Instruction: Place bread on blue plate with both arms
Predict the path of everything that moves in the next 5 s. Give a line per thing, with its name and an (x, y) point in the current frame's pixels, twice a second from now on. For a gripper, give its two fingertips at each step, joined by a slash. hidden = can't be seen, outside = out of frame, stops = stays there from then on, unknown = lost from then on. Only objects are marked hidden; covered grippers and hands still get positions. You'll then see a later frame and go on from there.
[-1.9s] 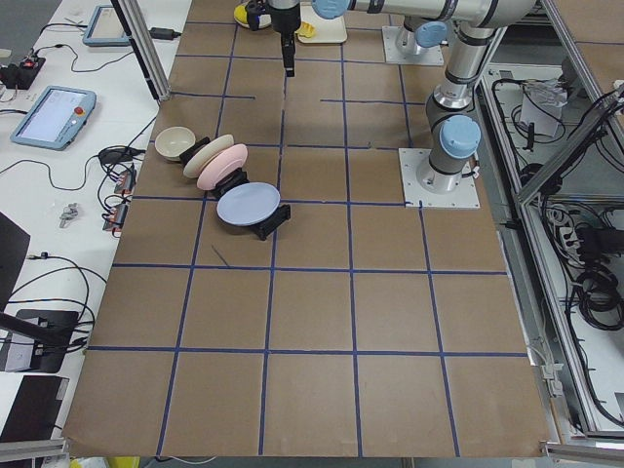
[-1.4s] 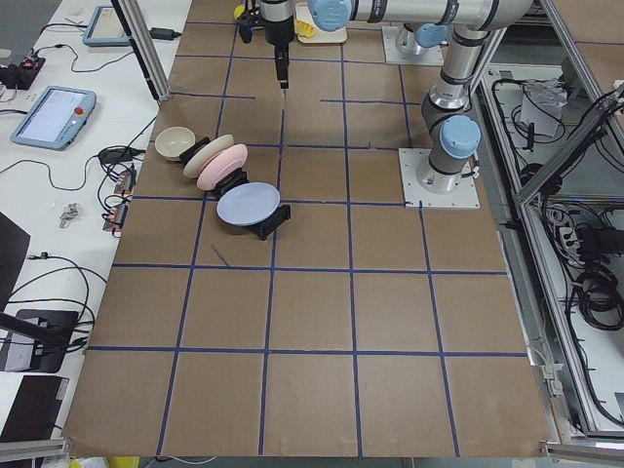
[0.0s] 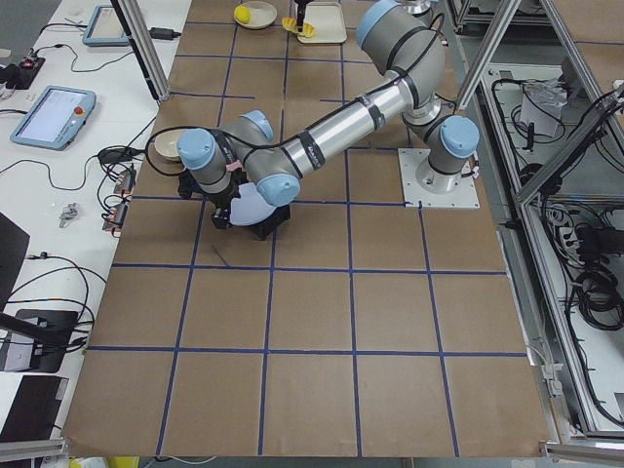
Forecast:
blue plate: (248, 204) (248, 203) (249, 203) (250, 202) (267, 182) (285, 160) (288, 116) (287, 86) (280, 83) (279, 86) (280, 92)
yellow bread: (298, 27) (297, 21) (295, 14) (294, 7) (292, 6) (291, 6) (291, 6) (291, 7) (291, 9) hidden hidden
robot's left gripper: (231, 226)/(239, 199) (236, 234)/(242, 209) (242, 224)/(243, 220) (244, 220)/(244, 219) (254, 217)/(255, 216) (276, 183)/(276, 182) (287, 130)/(287, 130) (278, 103)/(278, 102) (267, 100)/(267, 99) (272, 104)/(272, 103) (270, 106)/(271, 102)
robot's right gripper: (301, 31)/(304, 19) (304, 33)/(307, 23) (305, 20)/(305, 19) (300, 10)/(301, 9) (297, 7)/(297, 6) (297, 9)/(297, 7) (298, 10)/(298, 9) (299, 11)/(299, 10) (299, 12)/(299, 11) (298, 13)/(299, 11) (291, 35)/(291, 34)

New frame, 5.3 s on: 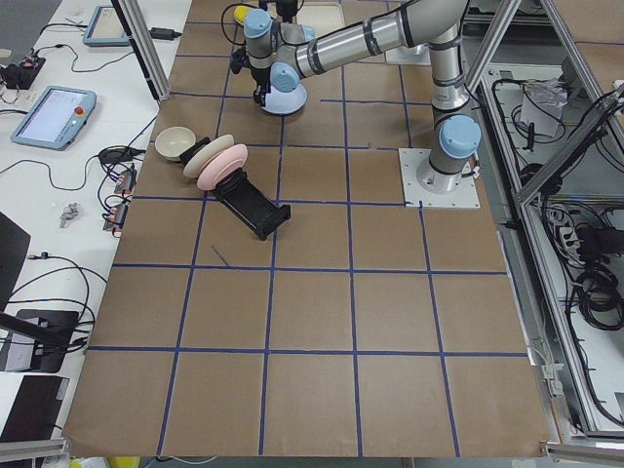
robot's left gripper: (264, 106)/(268, 93) (271, 101)/(277, 81) (278, 89)/(283, 70) (281, 91)/(284, 70) (284, 89)/(285, 69) stops
robot's right gripper: (289, 50)/(289, 49) (287, 71)/(287, 69) (286, 85)/(286, 78) (279, 78)/(280, 64) (271, 61)/(273, 47) (271, 42)/(271, 28) (281, 18)/(282, 3) (290, 6)/outside (308, 5)/outside outside outside

